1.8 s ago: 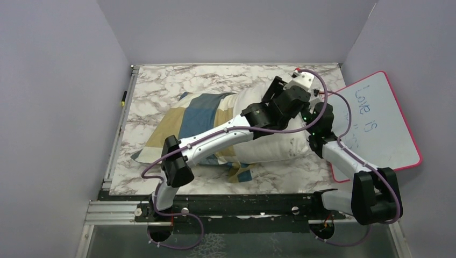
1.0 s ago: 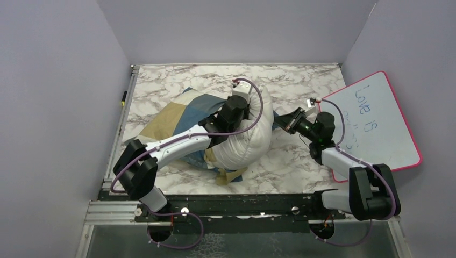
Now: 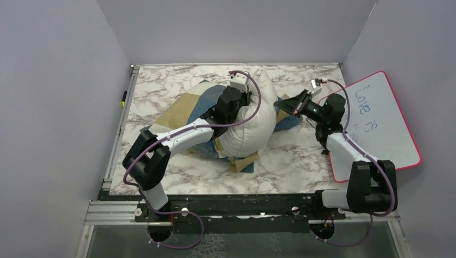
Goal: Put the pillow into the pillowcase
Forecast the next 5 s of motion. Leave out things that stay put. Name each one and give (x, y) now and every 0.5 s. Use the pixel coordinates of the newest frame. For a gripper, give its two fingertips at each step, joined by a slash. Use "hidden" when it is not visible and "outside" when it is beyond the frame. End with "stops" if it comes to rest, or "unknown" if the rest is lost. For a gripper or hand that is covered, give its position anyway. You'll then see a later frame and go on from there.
white pillow: (227, 121) (228, 119) (229, 117) (221, 121) (217, 123) (220, 120) (226, 113) (229, 106) (222, 108) stops
blue and tan checked pillowcase: (205, 122) (210, 122) (216, 121) (200, 120) (191, 121) (194, 117) (202, 108) (205, 100) (196, 97) stops
robot's left gripper: (247, 96)/(247, 96) (236, 91)/(236, 91) (231, 88)/(231, 88) (236, 93)/(246, 95) (236, 90)/(256, 95) (249, 100)/(250, 100) (256, 98)/(257, 98) (254, 94)/(254, 94) (245, 87)/(262, 90) (248, 85)/(267, 83) (257, 101)/(259, 101)
robot's right gripper: (276, 101)/(276, 101) (281, 102)/(281, 102) (277, 96)/(277, 96) (260, 95)/(260, 95) (260, 100)/(260, 100) (266, 97)/(266, 97) (280, 90)/(280, 90) (274, 81)/(274, 81) (269, 97)/(269, 97) (266, 100)/(266, 100) (272, 104)/(272, 104)

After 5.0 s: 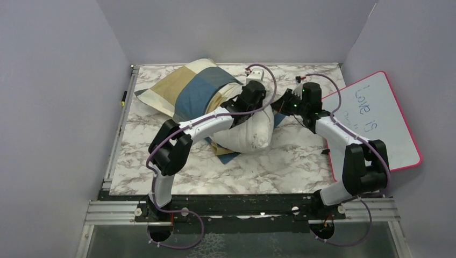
white pillow: (219, 108) (225, 105) (229, 102) (227, 102) (225, 101) (224, 101) (226, 97) (225, 98) (222, 102) stops
blue and tan checked pillowcase: (195, 96) (201, 91) (206, 87) (204, 86) (202, 84) (201, 83) (205, 79) (205, 77) (203, 76) stops
robot's left gripper: (258, 101)/(259, 101) (256, 103)/(257, 104) (256, 102)/(257, 103) (250, 96)/(262, 102) (243, 95)/(263, 96) (251, 101)/(253, 101) (250, 101)/(252, 101) (255, 98)/(257, 99) (238, 99)/(254, 105) (210, 89)/(221, 95) (206, 87)/(218, 94)
robot's right gripper: (272, 105)/(272, 105) (278, 95)/(278, 95) (278, 83)/(278, 83) (267, 91)/(267, 91) (266, 90)/(266, 90) (267, 98)/(267, 98) (270, 92)/(270, 92) (266, 93)/(266, 93) (260, 104)/(260, 104) stops

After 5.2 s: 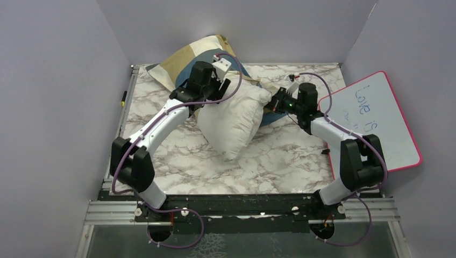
white pillow: (219, 103) (219, 103) (220, 104) (222, 107) (217, 111) (217, 113) (219, 107) (219, 103) (214, 102) stops
blue and tan checked pillowcase: (202, 76) (202, 76) (201, 76) (195, 82) (187, 91) (186, 91) (196, 85) (198, 80) (193, 78) stops
robot's left gripper: (208, 84)/(221, 92) (206, 78)/(218, 86) (213, 87)/(215, 89) (234, 106)/(234, 106) (247, 94)/(257, 105) (255, 103)/(272, 115) (251, 109)/(251, 109) (252, 104)/(253, 105) (231, 96)/(245, 99) (234, 92)/(252, 96) (248, 101)/(250, 102)
robot's right gripper: (260, 104)/(260, 104) (260, 104)/(260, 104) (260, 103)/(260, 103) (262, 102)/(262, 102) (261, 102)/(261, 102) (261, 102)/(261, 102) (272, 110)/(272, 110) (265, 102)/(265, 102) (255, 106)/(255, 106) (253, 107)/(253, 107) (254, 110)/(254, 110)

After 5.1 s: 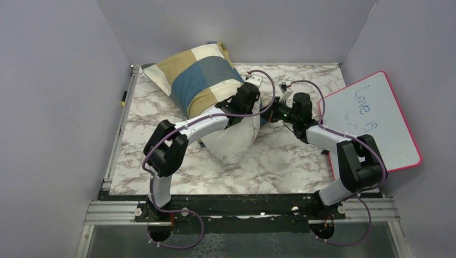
white pillow: (212, 104) (211, 102) (209, 100) (205, 101) (204, 101) (207, 100) (206, 101) (202, 102) (199, 103) stops
blue and tan checked pillowcase: (195, 81) (194, 79) (193, 76) (190, 76) (190, 76) (190, 78) (190, 78) (187, 78) stops
robot's left gripper: (246, 103)/(246, 103) (238, 106)/(238, 106) (237, 101)/(238, 101) (228, 91)/(243, 92) (237, 89)/(253, 90) (239, 101)/(239, 101) (243, 100)/(243, 100) (241, 102)/(246, 101) (230, 103)/(241, 102) (222, 97)/(234, 98) (216, 112)/(235, 122)
robot's right gripper: (255, 112)/(255, 112) (264, 106)/(264, 106) (245, 103)/(245, 103) (246, 105)/(246, 105) (246, 105)/(246, 105) (251, 104)/(251, 104) (251, 102)/(251, 102) (244, 110)/(244, 110) (240, 112)/(240, 112) stops

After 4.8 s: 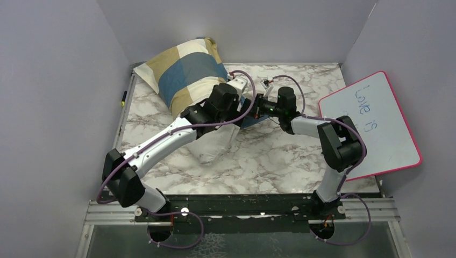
white pillow: (199, 103) (197, 102) (197, 95) (198, 93) (199, 92) (200, 91) (195, 86) stops
blue and tan checked pillowcase: (185, 77) (185, 77) (185, 76) (185, 76) (183, 76) (181, 76) (173, 76) (172, 76) (171, 76) stops
robot's left gripper: (223, 105)/(242, 114) (213, 116)/(229, 126) (220, 108)/(220, 108) (221, 104)/(222, 104) (225, 102)/(225, 103) (232, 90)/(233, 90) (230, 80)/(231, 81) stops
robot's right gripper: (239, 112)/(239, 112) (240, 112)/(240, 112) (239, 108)/(239, 108) (240, 108)/(240, 108) (241, 104)/(241, 104) (256, 101)/(259, 102) (250, 104)/(253, 105) (237, 98)/(240, 99) (232, 98)/(236, 100) (229, 98)/(229, 98) (242, 105)/(242, 105)

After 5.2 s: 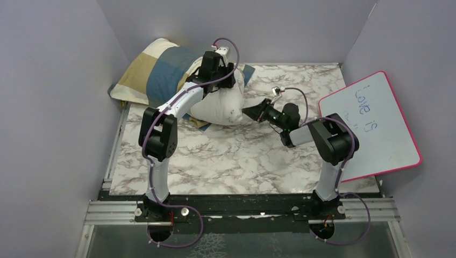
white pillow: (192, 86) (192, 86) (193, 86) (193, 85) (194, 83) (198, 80) (200, 80) (200, 80) (197, 81) (194, 85) (194, 85)
blue and tan checked pillowcase: (167, 76) (167, 77) (167, 78) (167, 80) (167, 82) (170, 83) (172, 84) (171, 84) (171, 85) (179, 89) (181, 89)
robot's left gripper: (224, 79)/(233, 81) (223, 78)/(237, 88) (239, 108)/(246, 123) (237, 112)/(240, 122) (245, 94)/(245, 94) (252, 77)/(252, 77) (252, 79)/(252, 79) (253, 79)/(253, 79) (247, 85)/(247, 85) (228, 95)/(228, 95) (231, 102)/(231, 103)
robot's right gripper: (243, 109)/(244, 109) (254, 103)/(262, 107) (270, 102)/(279, 109) (271, 103)/(279, 109) (267, 106)/(273, 113) (246, 108)/(249, 114) (244, 97)/(246, 104) (237, 92)/(240, 99) (234, 97)/(234, 97) (242, 108)/(242, 108) (247, 107)/(247, 107)

